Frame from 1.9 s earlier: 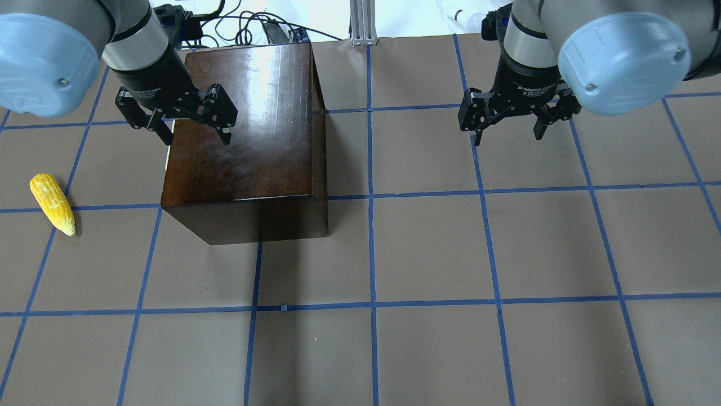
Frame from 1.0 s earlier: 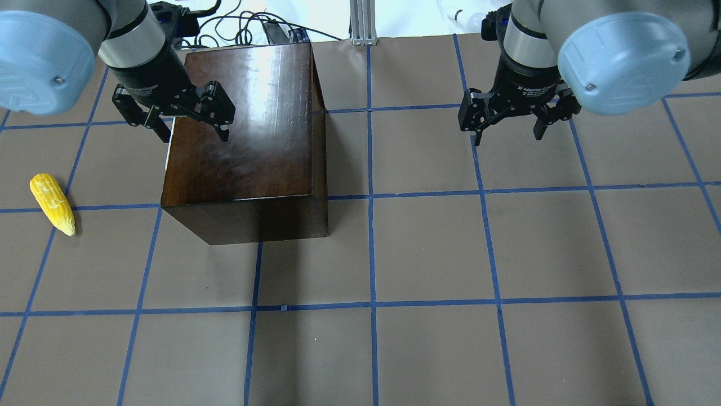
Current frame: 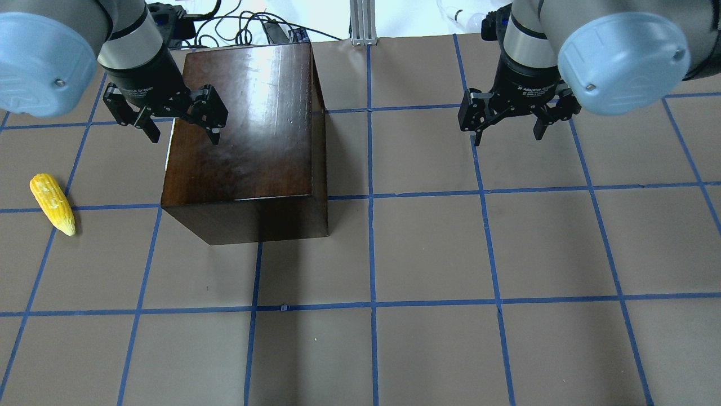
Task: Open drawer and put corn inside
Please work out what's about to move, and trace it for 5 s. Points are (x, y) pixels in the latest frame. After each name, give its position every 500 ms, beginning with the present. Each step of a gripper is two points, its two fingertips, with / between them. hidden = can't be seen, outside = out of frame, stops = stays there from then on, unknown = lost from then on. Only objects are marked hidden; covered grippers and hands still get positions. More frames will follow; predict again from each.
robot's left gripper: (161, 139)/(216, 140) (162, 137)/(216, 137) (151, 128)/(204, 125) (88, 111)/(138, 106) (70, 120)/(112, 114) (92, 129)/(127, 122) (125, 139)/(154, 129) (138, 144)/(165, 134) (148, 147)/(174, 136) (154, 149)/(179, 139) (158, 150)/(183, 140)

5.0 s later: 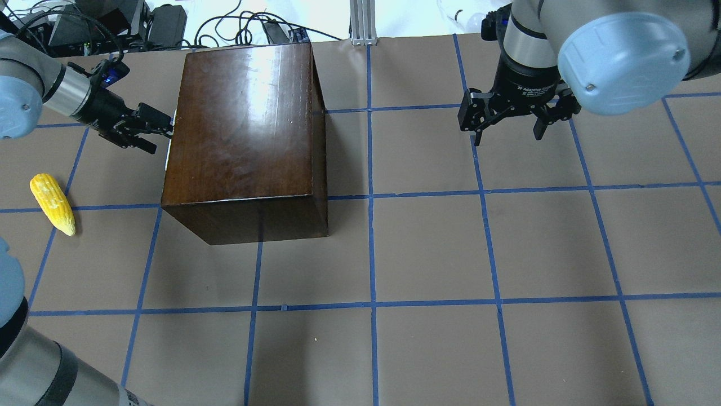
wooden drawer with white handle: (225, 139) (224, 139) (222, 139) (219, 139) (216, 139) (212, 140) (205, 142) (198, 143) (190, 144) (179, 146) (168, 147)
robot's left gripper: (158, 150)/(183, 141) (158, 150)/(182, 141) (154, 150)/(179, 142) (148, 147)/(174, 140) (143, 148)/(169, 143) (140, 144)/(166, 139) (133, 144)/(158, 141) (127, 141)/(153, 138) (119, 144)/(144, 142) (109, 146)/(134, 145) (100, 145)/(126, 146)

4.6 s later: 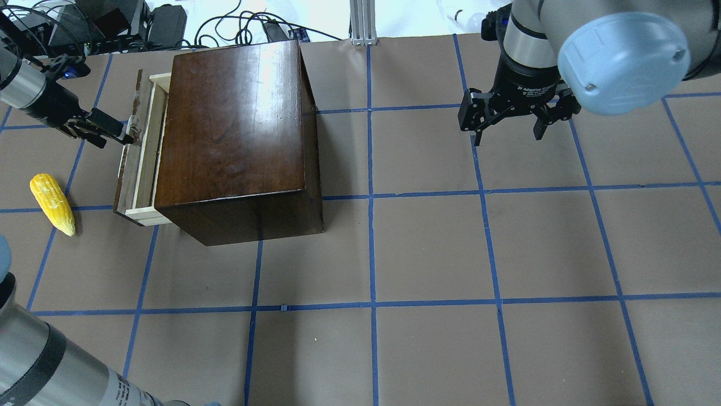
wooden drawer with white handle: (177, 147) (166, 148) (155, 149) (144, 150) (137, 151) (130, 152) stops
dark wooden cabinet: (240, 143) (231, 144) (222, 145) (212, 147) stops
robot's left gripper: (107, 145)/(132, 145) (97, 145)/(123, 146) (84, 143)/(110, 147) (72, 141)/(98, 149) (63, 137)/(89, 148) (43, 139)/(68, 152) (14, 144)/(47, 150) outside/(22, 158) outside/(36, 172) (21, 204)/(57, 183) (42, 209)/(65, 194)

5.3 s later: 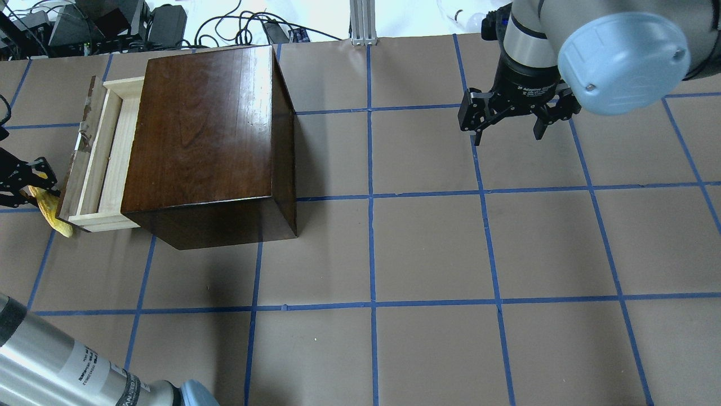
yellow corn cob: (50, 205) (25, 187) (2, 149) (37, 113) (76, 131) (101, 140) (116, 140) (125, 138) (133, 137) (139, 136) (139, 136)
robot's left gripper: (44, 206)/(61, 196) (13, 181)/(31, 173) outside/(1, 124) (44, 105)/(57, 105) (81, 129)/(93, 129) (101, 134)/(113, 134) (118, 136)/(129, 135) (108, 128)/(137, 126) (95, 91)/(138, 93) (117, 79)/(166, 83) (162, 103)/(212, 101)

